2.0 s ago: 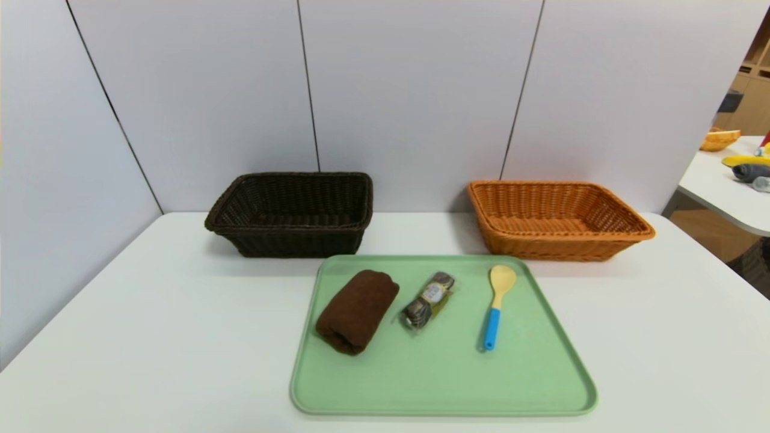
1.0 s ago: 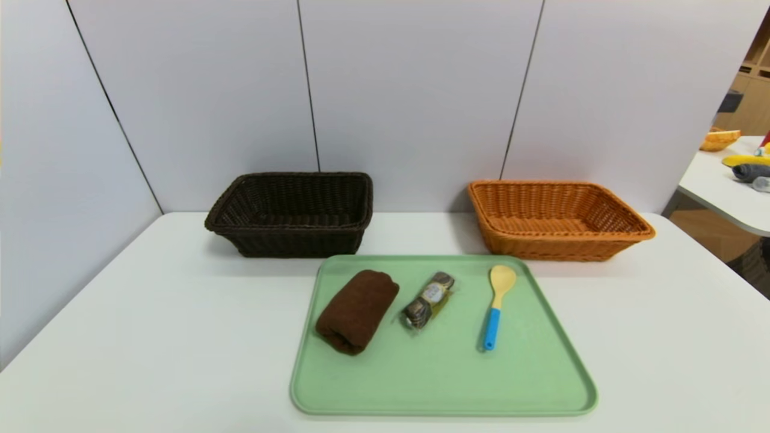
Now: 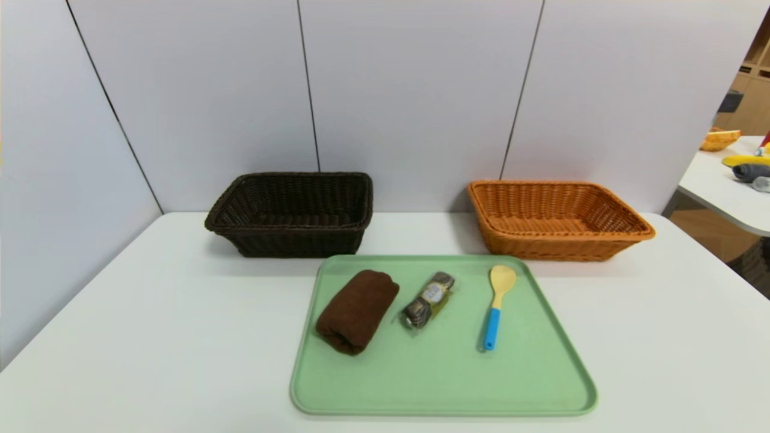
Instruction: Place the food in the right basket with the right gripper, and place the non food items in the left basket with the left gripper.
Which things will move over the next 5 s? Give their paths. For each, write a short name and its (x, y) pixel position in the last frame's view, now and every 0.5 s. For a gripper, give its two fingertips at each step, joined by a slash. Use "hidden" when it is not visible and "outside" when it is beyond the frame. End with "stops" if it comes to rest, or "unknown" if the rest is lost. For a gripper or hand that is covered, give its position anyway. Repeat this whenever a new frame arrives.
robot's left gripper: outside outside outside outside outside outside outside outside outside/(36, 167) (51, 179)/(123, 173) (21, 201)/(99, 195)
robot's right gripper: outside outside outside outside outside outside outside outside outside (741, 108)/outside (751, 173)/outside

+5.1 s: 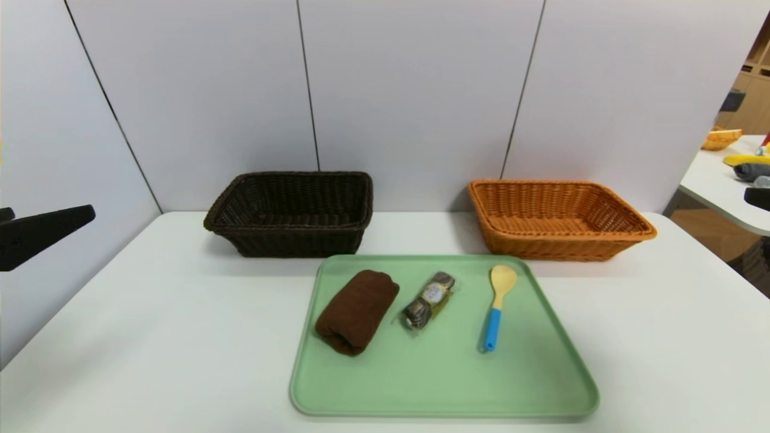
robot's left gripper: (6, 203)/(87, 195) (29, 194)/(104, 185) (91, 162)/(153, 137) (122, 165)/(183, 143) (142, 184)/(203, 166) (151, 197)/(211, 180) (152, 224)/(212, 210) (153, 237)/(214, 225) (147, 236)/(208, 225) (142, 235)/(203, 223) (147, 246)/(207, 236)
robot's right gripper: (762, 178)/outside (735, 156)/outside (621, 110)/(707, 124) (512, 195)/(592, 229) (439, 247)/(512, 290) (430, 264)/(491, 303) (412, 269)/(470, 306) (410, 276)/(468, 310) (413, 289)/(471, 320) (431, 301)/(492, 325) (410, 284)/(469, 301)

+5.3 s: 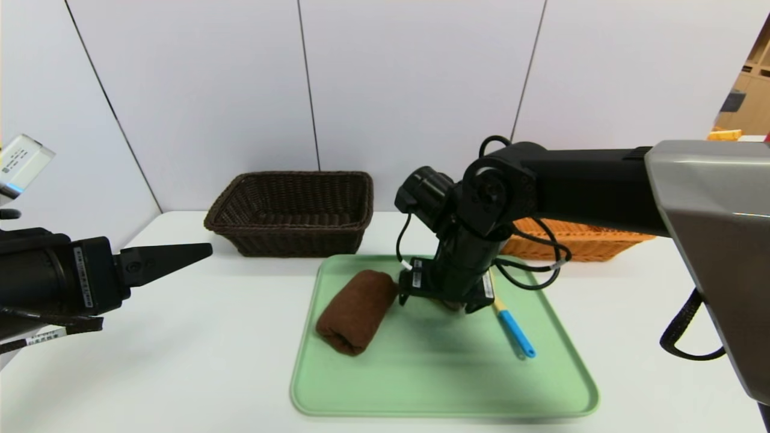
wrapped chocolate pack: (436, 287) (434, 286) (434, 286) (434, 286) (434, 286) (434, 286) (434, 286) (434, 286) (435, 290) (441, 293) (474, 240)
robot's left gripper: (146, 246)/(206, 236) (149, 244)/(209, 233) (156, 241)/(215, 230) (157, 242)/(216, 231) (166, 238)/(226, 227) (168, 238)/(228, 223) (164, 237)/(225, 221) stops
robot's right gripper: (403, 290)/(464, 296) (431, 302)/(498, 297) (432, 273)/(492, 257) (427, 273)/(478, 256) (414, 271)/(462, 254) (410, 280)/(457, 262) (406, 285)/(453, 266) (412, 286)/(451, 269) (429, 282)/(437, 278) (434, 292)/(443, 288) (466, 231)/(476, 227)

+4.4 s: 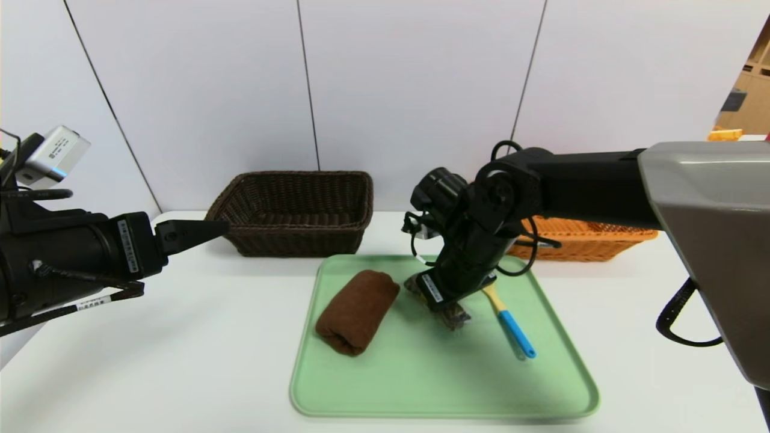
wrapped chocolate pack: (437, 300) (460, 260) (526, 171) (554, 175) (538, 198) (523, 219) stops
robot's left gripper: (163, 232)/(223, 215) (164, 234)/(224, 217) (165, 234)/(225, 218) (165, 235)/(225, 218) (164, 240)/(224, 225) (165, 240)/(225, 224) (154, 238)/(215, 221) (116, 249)/(181, 227) (135, 238)/(198, 221) (230, 222)/(291, 218) (236, 230)/(299, 234)
robot's right gripper: (434, 295)/(442, 290) (454, 256)/(464, 250) (526, 154)/(538, 152) (554, 162)/(566, 160) (536, 166)/(562, 164) (527, 168)/(575, 164) (560, 211)/(626, 199) (648, 243)/(740, 237) (737, 284)/outside (737, 288)/outside (672, 303)/(749, 278)

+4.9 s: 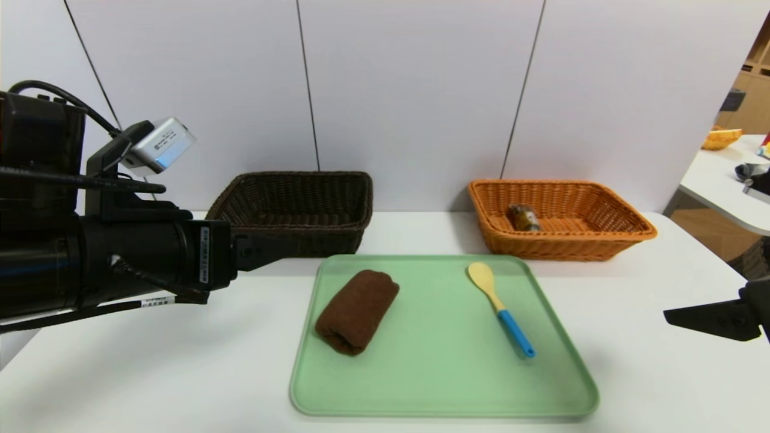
robot's left gripper: (235, 230)/(298, 233) (234, 230)/(298, 237) (284, 257)/(351, 278) (319, 281)/(385, 310) (346, 285)/(407, 317) (353, 291)/(410, 323) (357, 283)/(413, 311) (354, 284)/(408, 313) (344, 279)/(398, 304) (334, 273)/(388, 296) (334, 276)/(388, 300)
robot's right gripper: (679, 299)/(760, 278) (654, 318)/(724, 288) (668, 325)/(740, 296) (678, 324)/(752, 295) (690, 330)/(765, 301) (701, 336)/outside (704, 341)/outside (704, 341)/outside (709, 346)/outside stops

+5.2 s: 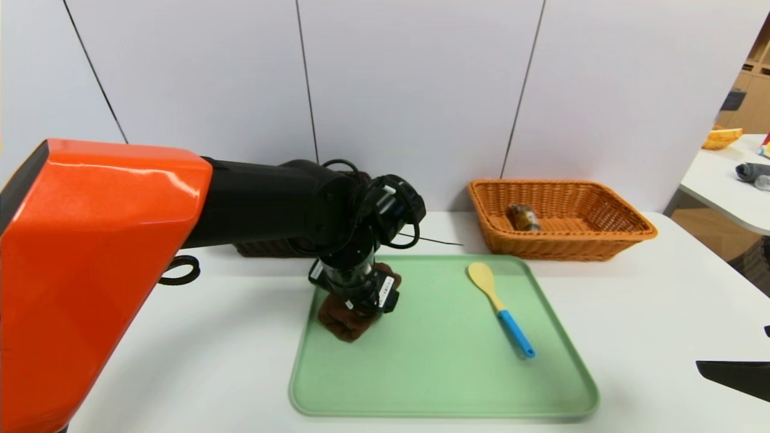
rolled brown towel: (360, 301) (358, 300) (358, 303) (400, 310) (404, 234) (357, 205) (302, 184) (263, 176) (276, 211) stops
robot's left gripper: (334, 276)/(388, 300) (345, 281)/(380, 297) (356, 290)/(371, 297) (397, 297)/(414, 306) (418, 234)/(439, 242) (314, 148)/(332, 149) (253, 143)/(268, 142) (245, 161)/(274, 159) (238, 164)/(283, 160) (242, 163)/(292, 160) (280, 152)/(339, 154)
robot's right gripper: (711, 350)/outside (710, 351)/outside (710, 351)/outside (710, 353)/outside (713, 352)/outside (715, 351)/outside (715, 353)/outside (716, 351)/outside (718, 352)/outside (722, 352)/outside (730, 356)/outside

